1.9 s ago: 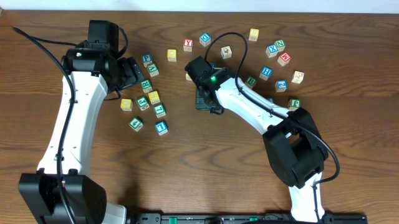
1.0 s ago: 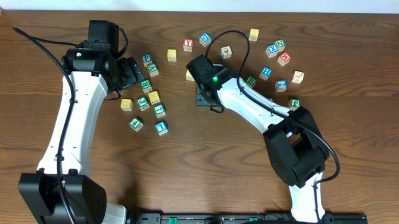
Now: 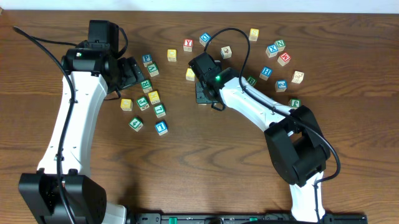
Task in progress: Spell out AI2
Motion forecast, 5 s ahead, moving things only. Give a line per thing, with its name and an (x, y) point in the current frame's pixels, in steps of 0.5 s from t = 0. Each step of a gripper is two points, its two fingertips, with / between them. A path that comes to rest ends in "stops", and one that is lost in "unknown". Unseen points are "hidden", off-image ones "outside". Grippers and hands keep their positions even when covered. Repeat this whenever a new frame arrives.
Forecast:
robot's right gripper: (209, 95)/(210, 95) (209, 95)/(210, 95) (217, 99)/(217, 99) (228, 95)/(228, 95) (224, 97)/(224, 97) (221, 95)/(221, 95) (219, 93)/(219, 93) (219, 92)/(219, 92) (211, 82)/(212, 82) (197, 99)/(197, 99) (193, 100)/(193, 100)

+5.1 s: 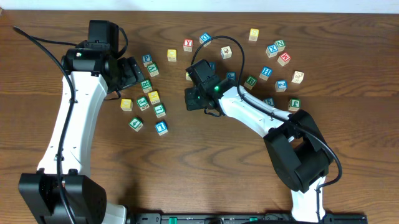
robot's right gripper: (192, 100)/(192, 100) (195, 101)/(195, 101) (199, 100)/(199, 100) (201, 97)/(201, 97) (206, 95)/(206, 95) (224, 89)/(224, 89) (228, 90)/(228, 90) (227, 94)/(227, 94) (224, 96)/(224, 96) (221, 96)/(221, 96) (220, 94)/(220, 94)

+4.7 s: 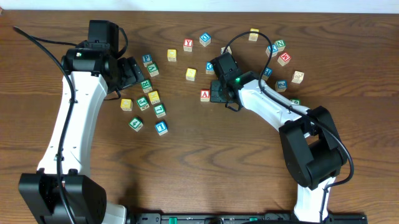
robot's right gripper: (220, 94)/(220, 94) (219, 94)/(219, 94) (217, 95)/(217, 95) (223, 88)/(226, 88) (214, 80)/(214, 80) (210, 84)/(210, 84) (210, 85)/(210, 85) (210, 87)/(210, 87) (209, 85)/(209, 85) (222, 93)/(222, 93) (218, 95)/(218, 95)

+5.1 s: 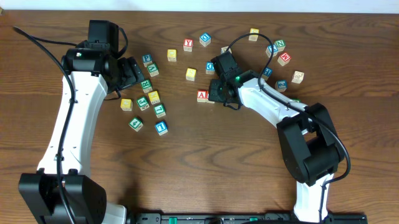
robot's right gripper: (218, 95)/(218, 95) (217, 93)/(217, 93) (218, 96)/(218, 96) (215, 97)/(215, 97) (214, 94)/(214, 94) (214, 92)/(214, 92) (208, 101)/(208, 101) stops

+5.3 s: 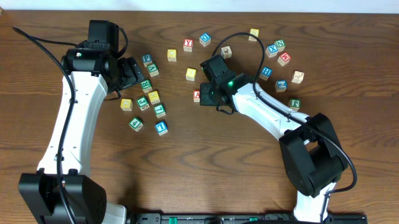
robot's right gripper: (209, 97)/(209, 97) (216, 98)/(216, 98) (214, 96)/(214, 96) (212, 96)/(212, 96) (215, 95)/(215, 95) (217, 93)/(217, 93) (213, 96)/(213, 96) (214, 98)/(217, 98) (242, 53)/(253, 54) (262, 56)/(271, 59) (283, 66)/(291, 70)

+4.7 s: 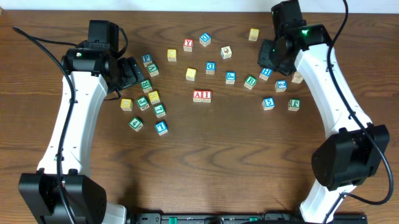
blue number 2 block: (281, 86) (281, 86) (281, 86) (281, 86) (281, 86) (277, 85) (272, 85) (260, 87) (234, 92) (231, 97) (222, 97)
robot's right gripper: (266, 62)/(275, 64) (283, 70)/(291, 74) (276, 77)/(290, 85) (272, 69)/(288, 73) (270, 83)/(285, 82) (273, 84)/(282, 83) (275, 86)/(280, 86) (255, 84)/(260, 86) (233, 88)/(238, 90) (232, 93)/(236, 97) (227, 97)/(230, 102)

